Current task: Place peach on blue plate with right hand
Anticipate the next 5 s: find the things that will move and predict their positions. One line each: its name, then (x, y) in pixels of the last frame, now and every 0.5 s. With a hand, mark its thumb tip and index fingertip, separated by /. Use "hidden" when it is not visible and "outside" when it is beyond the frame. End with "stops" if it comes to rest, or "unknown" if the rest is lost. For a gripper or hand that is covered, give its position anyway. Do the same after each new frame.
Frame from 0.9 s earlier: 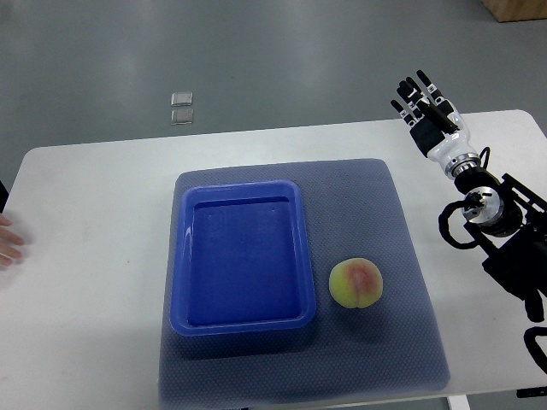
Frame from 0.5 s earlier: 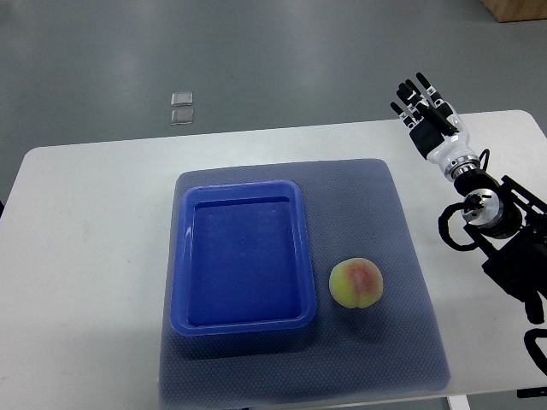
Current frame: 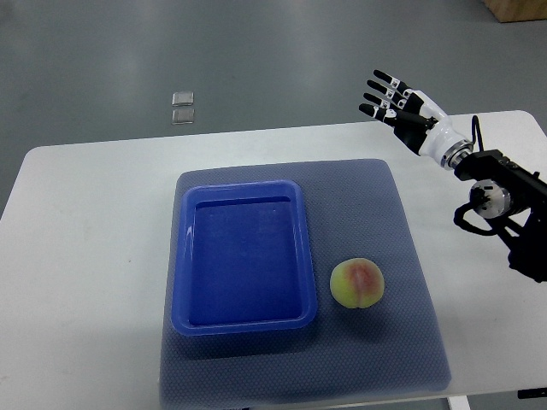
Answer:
yellow-red peach: (356, 283) (356, 283) (356, 283) (356, 283) (355, 284) (354, 285) (354, 286) (380, 172) (368, 111) (225, 183) (239, 213)
right robot hand: (389, 116)/(376, 73) (382, 193)/(337, 154) (378, 236)/(318, 204) (377, 266)/(317, 235) (372, 282)/(320, 252) (365, 295)/(323, 267) (359, 308)/(326, 283) (389, 198)/(345, 171) (375, 140)/(330, 109) (228, 208)/(193, 182) (235, 231)/(207, 204)

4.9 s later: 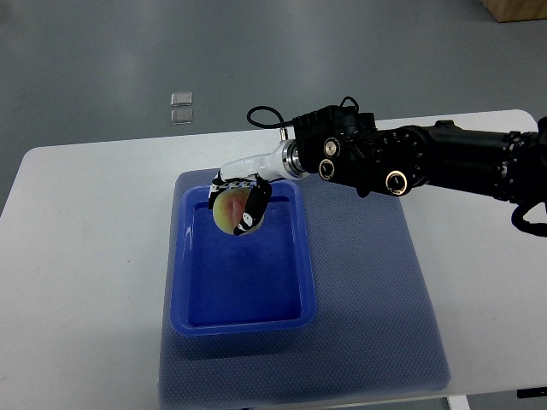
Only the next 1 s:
yellow-red peach: (238, 211) (244, 221) (251, 231)
right robot hand: (237, 232)/(210, 207) (226, 227)/(193, 190) (215, 222)/(176, 173)

